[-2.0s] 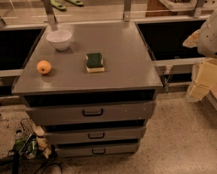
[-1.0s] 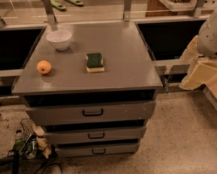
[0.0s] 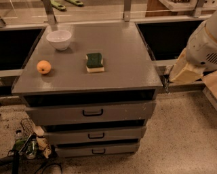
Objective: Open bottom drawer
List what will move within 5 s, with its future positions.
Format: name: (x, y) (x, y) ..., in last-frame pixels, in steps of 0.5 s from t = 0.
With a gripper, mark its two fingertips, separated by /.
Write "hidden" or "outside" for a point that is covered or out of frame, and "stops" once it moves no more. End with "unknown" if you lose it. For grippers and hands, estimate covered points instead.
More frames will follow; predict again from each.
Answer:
robot gripper: (170, 77)/(170, 81) (154, 88)/(155, 91) (143, 96)/(143, 99) (140, 105)/(140, 108) (137, 115)/(137, 117) (134, 125)/(135, 128) (133, 139)/(133, 141) (132, 141)/(132, 144) (124, 149)/(124, 151) (116, 150)/(116, 153) (107, 153)/(107, 156)

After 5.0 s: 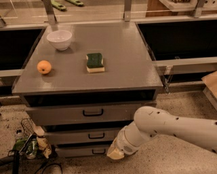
robot gripper: (107, 153)/(107, 156) (107, 154)/(107, 157) (106, 156)/(107, 159) (105, 159)/(106, 161) (104, 161)/(105, 163) (106, 165)/(107, 167) (106, 163)/(106, 165) (105, 161)/(105, 163) (103, 160)/(103, 162) stops

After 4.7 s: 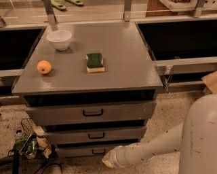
robot gripper: (102, 159)/(102, 161) (102, 159)/(102, 161) (108, 151)/(101, 168) (114, 144)/(98, 173) (114, 144)/(98, 173) (115, 145)/(99, 173) (114, 147)/(99, 173) (112, 149)/(97, 173) (108, 149)/(93, 173) (103, 149)/(89, 173) (101, 149)/(87, 173)

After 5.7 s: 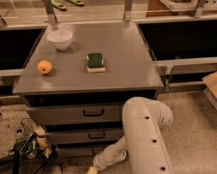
robot gripper: (100, 151)/(86, 173) (100, 149)/(86, 173) (100, 147)/(86, 173) (99, 147)/(85, 173) (97, 151)/(84, 173) (96, 151)/(84, 173) (95, 152)/(84, 173) (96, 152)/(85, 173) (97, 153)/(86, 173) (96, 153)/(88, 173) (95, 157)/(89, 173)

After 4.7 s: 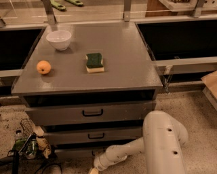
robot gripper: (96, 153)/(88, 173) (95, 157)/(89, 173) (95, 157)/(88, 173) (96, 156)/(89, 173) (97, 155)/(89, 173) (98, 155)/(89, 173) (99, 153)/(89, 173) (97, 154)/(88, 173) (96, 155)/(87, 173) (95, 156)/(87, 173) (95, 158)/(88, 173)

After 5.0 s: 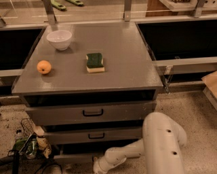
gray drawer with black handle: (98, 153) (98, 156) (98, 157) (98, 157) (98, 157) (98, 157) (98, 157) (98, 157) (98, 158) (98, 159) (98, 160)
robot gripper: (95, 158)/(88, 173) (95, 167)/(92, 173) (96, 170)/(93, 173) (97, 168)/(94, 173) (97, 166)/(93, 173) (96, 166)/(91, 173) (95, 166)/(90, 173) (94, 167)/(90, 173) (94, 170)/(90, 173) (94, 172)/(91, 173) (95, 173)/(92, 173)

